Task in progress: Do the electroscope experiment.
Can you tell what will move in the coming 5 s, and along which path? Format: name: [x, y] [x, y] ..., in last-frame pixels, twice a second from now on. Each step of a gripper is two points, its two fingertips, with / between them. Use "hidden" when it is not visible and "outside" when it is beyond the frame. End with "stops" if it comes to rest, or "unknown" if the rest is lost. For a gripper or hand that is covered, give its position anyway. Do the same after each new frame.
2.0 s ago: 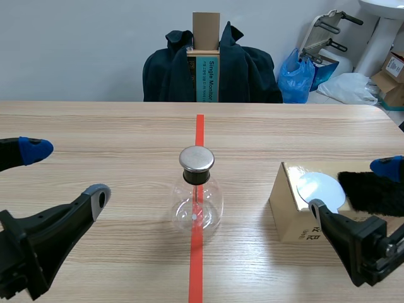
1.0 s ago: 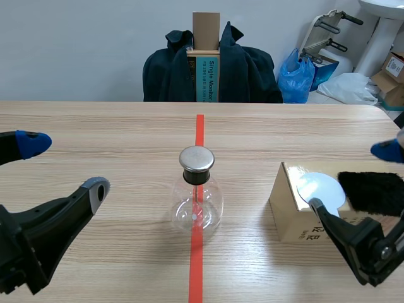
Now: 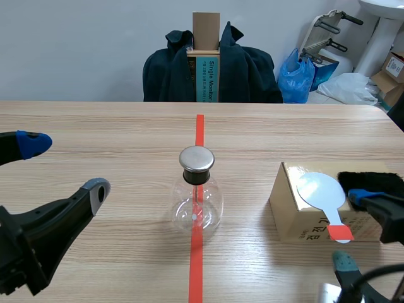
white plastic paddle with red-taped handle: [324, 199] [324, 198] [324, 197] [324, 196] [403, 33] hidden hidden hidden [326, 10] [254, 112] [241, 134]
robot's left gripper: [50, 147]/[101, 180] [50, 147]/[101, 181] [52, 142]/[103, 178] [52, 142]/[103, 178] [59, 158]/[100, 193] [82, 190]/[82, 190] [149, 208]/[149, 208] [160, 207]/[160, 207] stops
robot's right gripper: [334, 250]/[355, 194] [323, 253]/[341, 200] [334, 238]/[344, 210] [342, 218]/[342, 217] outside outside outside outside [344, 38]/[346, 37] [272, 134]/[272, 133] [262, 150]/[263, 149]

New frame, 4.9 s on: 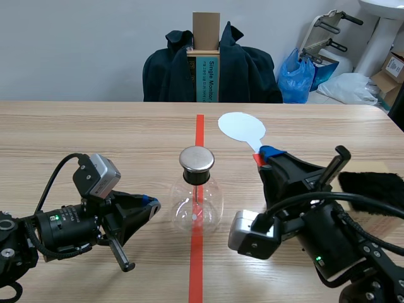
white plastic paddle with red-taped handle: [245, 133] [224, 140] [203, 150] [197, 155] [220, 146] [245, 141] [236, 146] [213, 156] [208, 159] [221, 148] [267, 106]
robot's right gripper: [263, 152]/[263, 151] [245, 158]/[245, 157] [227, 169]/[227, 168] [223, 173]/[223, 172] [238, 164]/[238, 163] [268, 158]/[268, 157] [259, 162]/[259, 161] [234, 176]/[234, 176] [229, 181]/[229, 180] [246, 169]/[246, 168] [284, 149]/[284, 148]

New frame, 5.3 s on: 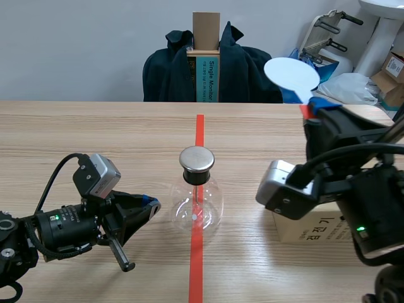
white plastic paddle with red-taped handle: [295, 81] hidden hidden hidden hidden [392, 193] [340, 206] [393, 199] [386, 200] [382, 200] [398, 199]
robot's left gripper: [158, 205]/[158, 205] [147, 210]/[147, 210] [87, 221]/[87, 221] [68, 186]/[98, 242] stops
robot's right gripper: [317, 100]/[318, 99] outside outside outside outside outside [365, 232]/[366, 232] outside [387, 234]/[387, 233] [395, 235]/[396, 234] [384, 231]/[385, 230]

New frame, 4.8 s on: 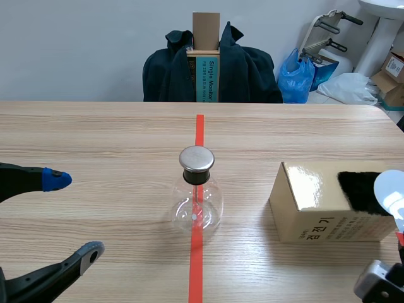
white plastic paddle with red-taped handle: [397, 201] [393, 196] [374, 190] [383, 154] [403, 51] hidden hidden hidden hidden [265, 64] [252, 96]
robot's left gripper: [68, 184]/[98, 239] [68, 184]/[98, 239] [68, 184]/[98, 239] [68, 184]/[98, 239] [68, 184]/[98, 239] [98, 220]/[98, 220] [148, 198]/[148, 198] [147, 201]/[147, 201] [159, 210]/[159, 210] stops
robot's right gripper: outside [388, 228]/[389, 227] [386, 226]/[387, 225] outside outside outside outside outside outside [259, 115]/[260, 114] [255, 154]/[255, 153]

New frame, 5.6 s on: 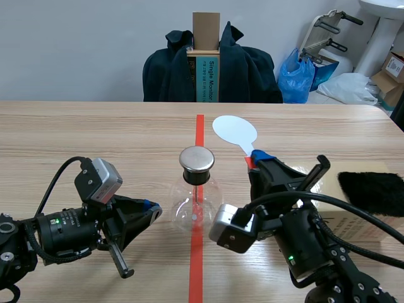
white plastic paddle with red-taped handle: [237, 136] [203, 144] [192, 148] [211, 148] [236, 148] [249, 149] [226, 145] [213, 151] [203, 155] [214, 153] [251, 144]
robot's right gripper: [254, 154]/[254, 154] [224, 163]/[225, 162] [216, 167]/[216, 166] [221, 165]/[222, 164] [257, 169]/[258, 168] [267, 168]/[267, 167] [245, 155]/[246, 154] [229, 172]/[229, 171] [227, 174]/[228, 173] [239, 170]/[239, 169] [271, 162]/[271, 161]

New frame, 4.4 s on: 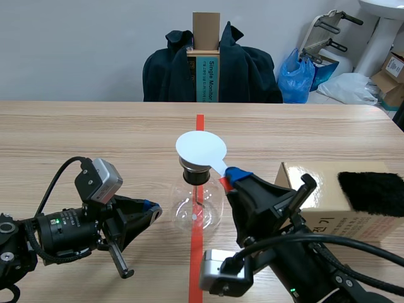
white plastic paddle with red-taped handle: [205, 155] [247, 145] [263, 143] [229, 148] [213, 153] [213, 153] [213, 153] [219, 151] [272, 143] [258, 144] [218, 151]
robot's right gripper: [230, 173]/[231, 172] [265, 163]/[266, 162] [280, 161]/[280, 160] [249, 167]/[250, 166] [237, 172]/[237, 171] [237, 172]/[237, 171] [237, 172]/[237, 171] [244, 169]/[245, 168] [288, 161]/[289, 160] [277, 161]/[278, 161] [238, 170]/[239, 169]

